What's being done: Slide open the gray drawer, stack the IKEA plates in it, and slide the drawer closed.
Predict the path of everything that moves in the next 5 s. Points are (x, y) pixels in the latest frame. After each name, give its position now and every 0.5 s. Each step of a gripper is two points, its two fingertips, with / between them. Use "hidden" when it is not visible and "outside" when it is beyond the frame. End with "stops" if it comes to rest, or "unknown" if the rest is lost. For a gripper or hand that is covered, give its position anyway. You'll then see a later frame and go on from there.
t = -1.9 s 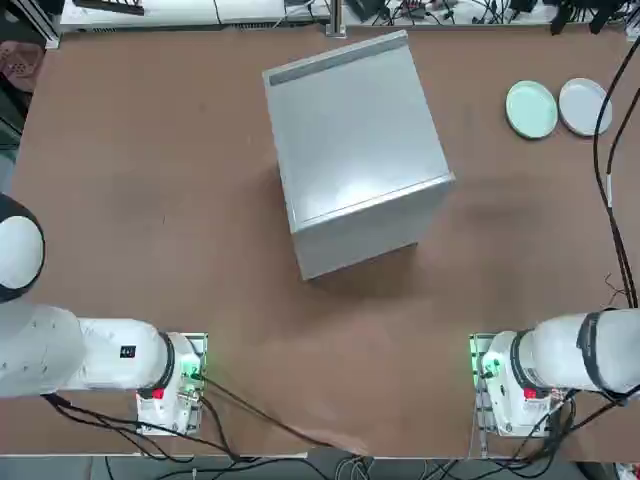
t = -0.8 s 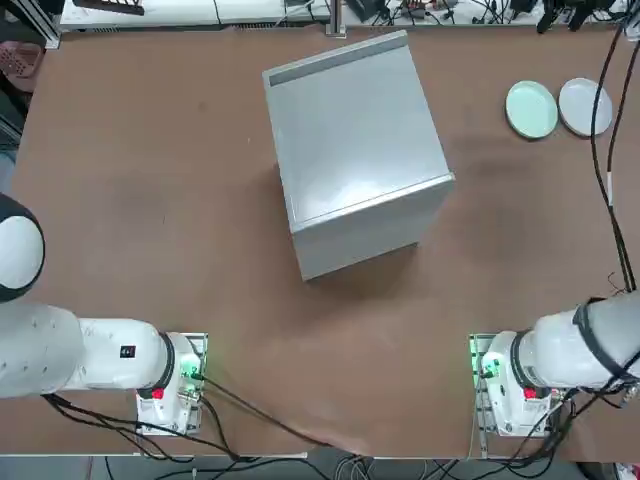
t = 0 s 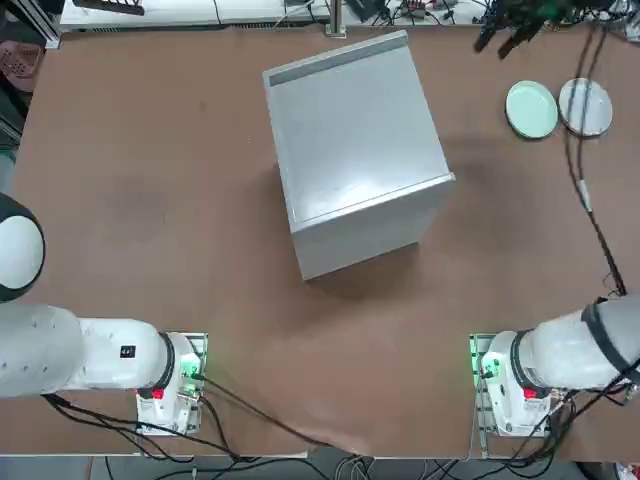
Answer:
right gripper: (477, 51)/(501, 57) (441, 97)/(464, 98) (435, 108)/(456, 111) (431, 117)/(449, 120) (429, 116)/(446, 121) (427, 116)/(444, 121) (428, 117)/(443, 123) (428, 119)/(443, 125) (428, 120)/(442, 126) (431, 119)/(446, 124) (438, 116)/(454, 121)

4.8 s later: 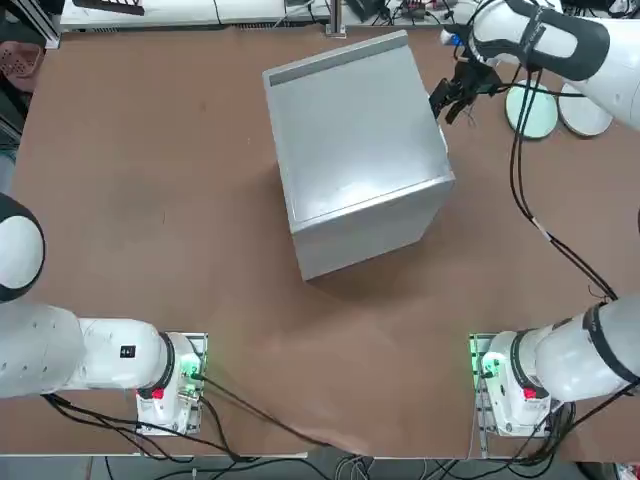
gray wooden drawer: (393, 141) (404, 138) (414, 136) (427, 132) (442, 128) (454, 124) (462, 122) stops
right gripper: (433, 118)/(449, 123) (444, 114)/(460, 119) (455, 110)/(471, 116) (467, 107)/(483, 113) (482, 103)/(497, 110) (495, 99)/(509, 107) (506, 92)/(523, 98) (523, 74)/(545, 75) (547, 75)/(572, 79) (559, 88)/(583, 96) (555, 107)/(577, 117)

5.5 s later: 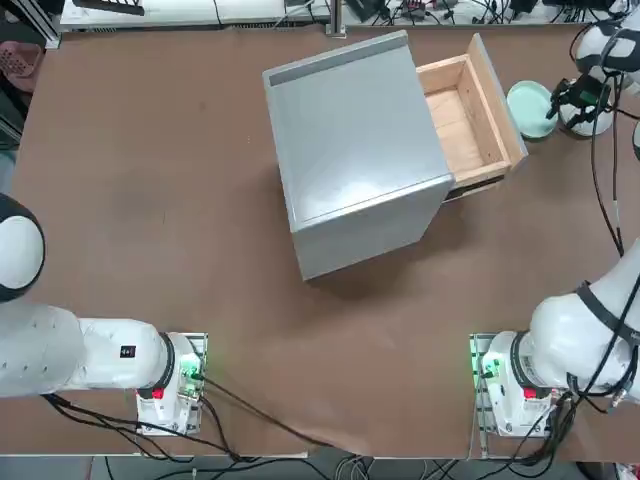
mint green plate: (531, 109) (532, 110) (533, 110) (533, 110) (533, 107) (538, 93) (552, 55) (563, 20) (538, 26) (498, 58) (473, 93)
right gripper: (548, 118)/(568, 128) (550, 125)/(567, 136) (550, 127)/(563, 136) (550, 128)/(558, 134) (552, 122)/(557, 127) (561, 101)/(566, 106) (578, 62)/(585, 67) (591, 26)/(598, 31) (566, 27)/(572, 32) (525, 55)/(531, 57) (498, 84)/(504, 85)

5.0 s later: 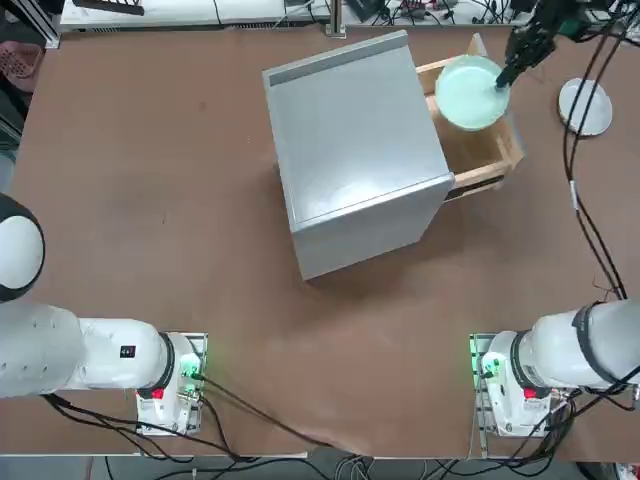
mint green plate: (473, 93) (455, 106) (438, 123) (428, 133) stops
right gripper: (498, 84)/(504, 85) (479, 93)/(486, 93) (466, 95)/(478, 95) (480, 81)/(503, 79) (521, 54)/(553, 49) (549, 56)/(582, 55) (563, 71)/(592, 79) (570, 89)/(593, 103) (581, 104)/(600, 122) (591, 115)/(606, 136) (592, 121)/(603, 139)

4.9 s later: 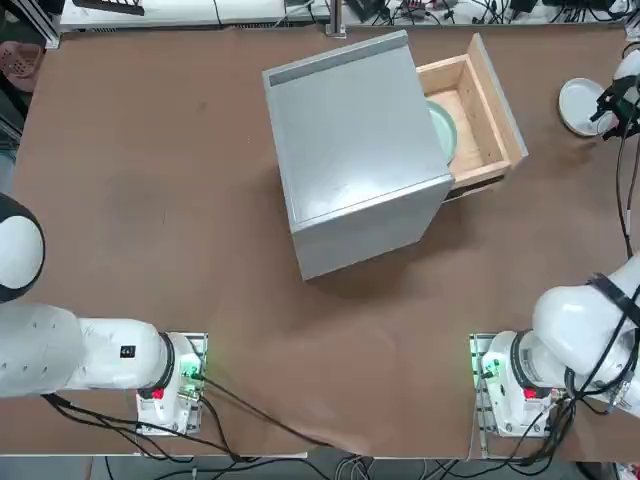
white plate: (585, 107) (585, 107) (581, 104) (577, 99) (578, 79) (579, 59) (567, 35) (542, 19) (507, 47) (475, 76) (438, 97)
right gripper: (592, 120)/(604, 139) (590, 125)/(599, 139) (593, 126)/(597, 133) (592, 119)/(596, 125) (597, 95)/(602, 101) (602, 72)/(608, 78) (592, 42)/(598, 47) (568, 19)/(574, 22) (532, 39)/(538, 40) (499, 61)/(505, 61) (463, 85)/(469, 84)

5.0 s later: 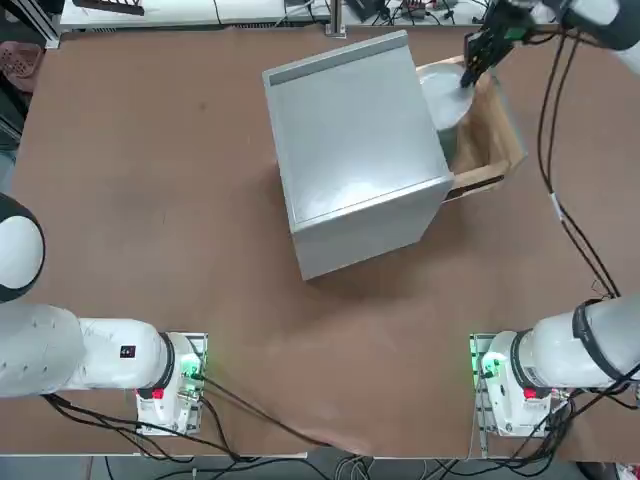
gray wooden drawer: (462, 122) (462, 122) (462, 122) (462, 122) (462, 122) (462, 122) (462, 122) (439, 129) (417, 135) (405, 138) hidden
white plate: (438, 97) (420, 119) (426, 127) (427, 132) (427, 132) (427, 132) (427, 132) hidden hidden hidden hidden
right gripper: (463, 85)/(469, 84) (444, 102)/(454, 101) (459, 85)/(482, 83) (490, 73)/(515, 68) (523, 74)/(542, 69) (515, 88)/(526, 85) (507, 102)/(511, 102) (481, 105)/(485, 105) (458, 111)/(462, 110) (440, 119)/(444, 119) (432, 123)/(436, 122)

